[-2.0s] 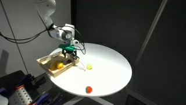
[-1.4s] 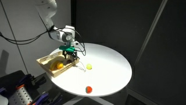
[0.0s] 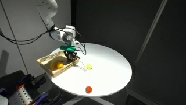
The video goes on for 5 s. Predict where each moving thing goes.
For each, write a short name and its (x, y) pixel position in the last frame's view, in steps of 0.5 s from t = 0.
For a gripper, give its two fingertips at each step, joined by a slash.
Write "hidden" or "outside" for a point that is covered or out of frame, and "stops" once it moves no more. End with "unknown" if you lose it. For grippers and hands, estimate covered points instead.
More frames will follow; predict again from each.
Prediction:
dark red plum: (69, 61) (70, 58) (70, 55) (74, 54) (78, 54) (80, 55) (80, 56) stops
gripper: (72, 61)/(68, 60) (72, 58)/(68, 57) (73, 55)/(69, 54) (77, 53)/(73, 52) (81, 54)/(78, 52) (83, 55)/(80, 54) (83, 57)/(80, 55) stops

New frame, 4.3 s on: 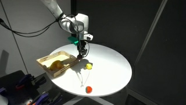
dark red plum: (80, 57) (80, 57) (81, 58) (84, 59) (85, 60) (86, 63) (86, 65) (87, 67) (88, 69) (100, 69) (113, 69)
gripper: (82, 58)/(80, 55) (83, 58)/(80, 56) (84, 58)/(82, 56) (87, 59)/(84, 57) (89, 61)/(86, 58) (88, 63)/(86, 61) (89, 66)/(86, 63) (90, 68)/(87, 65) (90, 68)/(87, 65) (91, 68)/(87, 63) (92, 67)/(87, 62)

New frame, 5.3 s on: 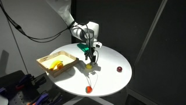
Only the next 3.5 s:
dark red plum: (119, 69) (126, 66) (126, 61) hidden hidden hidden hidden (128, 92)
gripper: (91, 65)/(86, 60) (89, 62)/(83, 57) (87, 60)/(81, 56) (85, 58)/(79, 54) (85, 55)/(78, 51) (85, 52)/(78, 48) stops

